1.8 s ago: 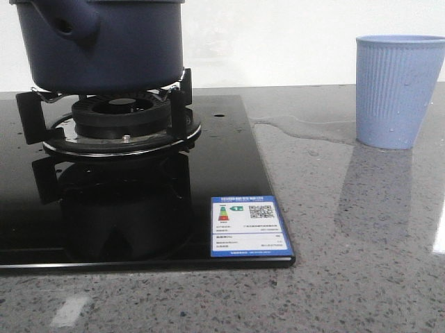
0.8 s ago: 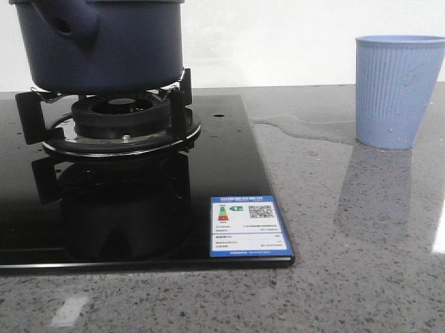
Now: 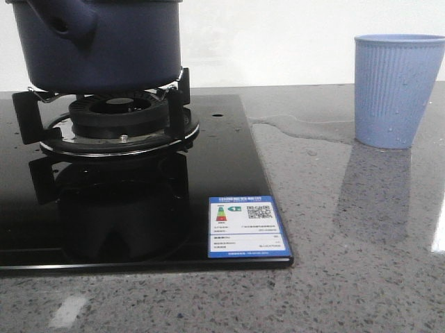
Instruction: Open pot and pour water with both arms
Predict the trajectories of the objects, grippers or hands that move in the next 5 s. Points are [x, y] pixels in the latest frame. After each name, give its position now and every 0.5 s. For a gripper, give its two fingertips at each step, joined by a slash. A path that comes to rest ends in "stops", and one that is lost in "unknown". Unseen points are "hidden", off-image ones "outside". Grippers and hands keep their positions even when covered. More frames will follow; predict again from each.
right gripper: outside outside outside outside outside outside outside outside outside [426, 36]/[444, 38] [410, 43]/[433, 44]

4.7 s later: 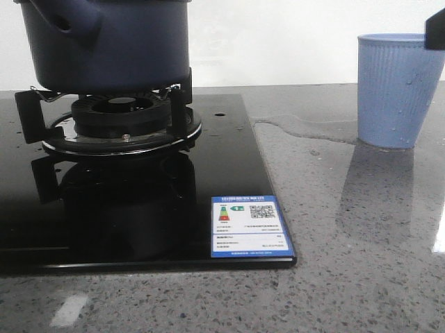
light blue ribbed cup: [397, 90] [397, 90] [397, 90] [394, 84] [377, 56] [367, 39] hidden hidden hidden hidden hidden
right gripper: [426, 36]/[444, 38] [400, 48]/[425, 49] [374, 61]/[405, 59] [349, 70]/[387, 66] [331, 50]/[370, 47] [321, 38]/[360, 36] outside outside outside outside outside

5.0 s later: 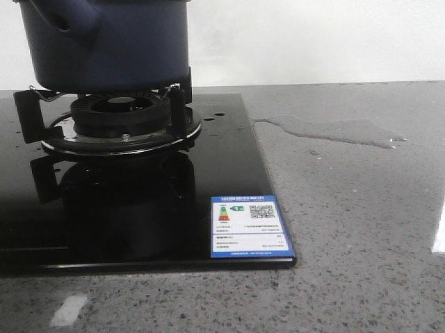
light blue ribbed cup: hidden hidden hidden hidden hidden [411, 6] [398, 45] [398, 70] [390, 81] [390, 86] [391, 89]
right gripper: outside outside outside outside outside outside [353, 44]/[390, 41] [351, 70]/[390, 65] [343, 64]/[385, 62] outside outside

